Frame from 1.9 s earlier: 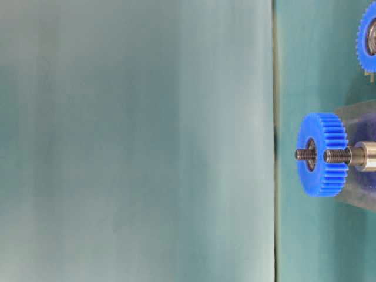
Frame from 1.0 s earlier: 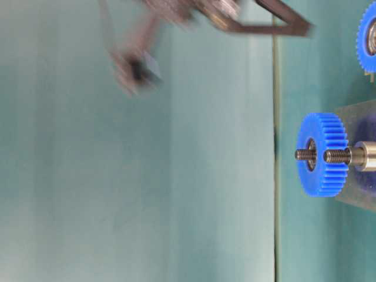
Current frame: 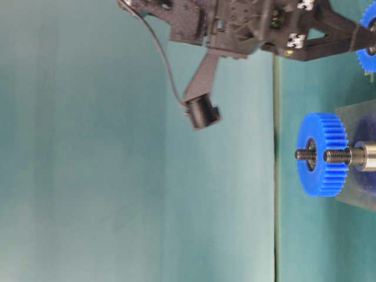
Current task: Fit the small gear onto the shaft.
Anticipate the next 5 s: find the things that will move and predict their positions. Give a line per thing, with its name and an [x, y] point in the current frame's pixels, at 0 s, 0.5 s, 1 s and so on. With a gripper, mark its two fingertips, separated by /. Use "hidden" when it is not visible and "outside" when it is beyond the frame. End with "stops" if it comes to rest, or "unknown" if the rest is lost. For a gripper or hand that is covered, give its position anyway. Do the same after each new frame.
small blue gear: [374, 37] [366, 36] [333, 55] [301, 135] [329, 156] [334, 156] [339, 156] stops
robot's right gripper: outside/[351, 36] outside/[367, 30] [318, 60]/[310, 57] [301, 143]/[294, 135] [318, 159]/[310, 151] [320, 163]/[311, 154] [322, 161]/[309, 147] [319, 161]/[304, 145] [314, 156]/[308, 150] [314, 156]/[309, 149] [318, 152]/[312, 146]

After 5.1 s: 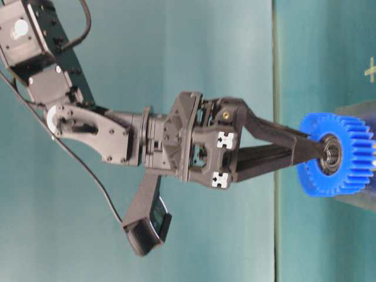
robot's right gripper: [321, 148]/[315, 142] [333, 132]/[327, 125] [338, 137]/[325, 115] [304, 119]/[300, 106] [311, 152]/[311, 152] [372, 108]/[372, 108] [288, 135]/[288, 135] [311, 154]/[311, 154] [322, 150]/[322, 150] [332, 132]/[332, 132] [340, 126]/[340, 126]

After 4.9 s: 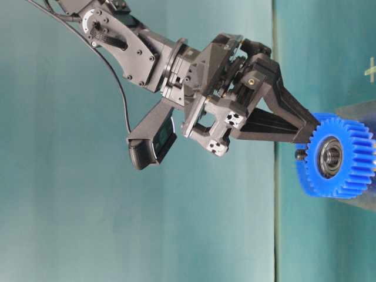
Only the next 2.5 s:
robot's right gripper: [335, 132]/[335, 132] [375, 69]/[375, 69] [351, 107]/[351, 107] [361, 136]/[361, 136] [347, 115]/[347, 115] [336, 121]/[336, 121]

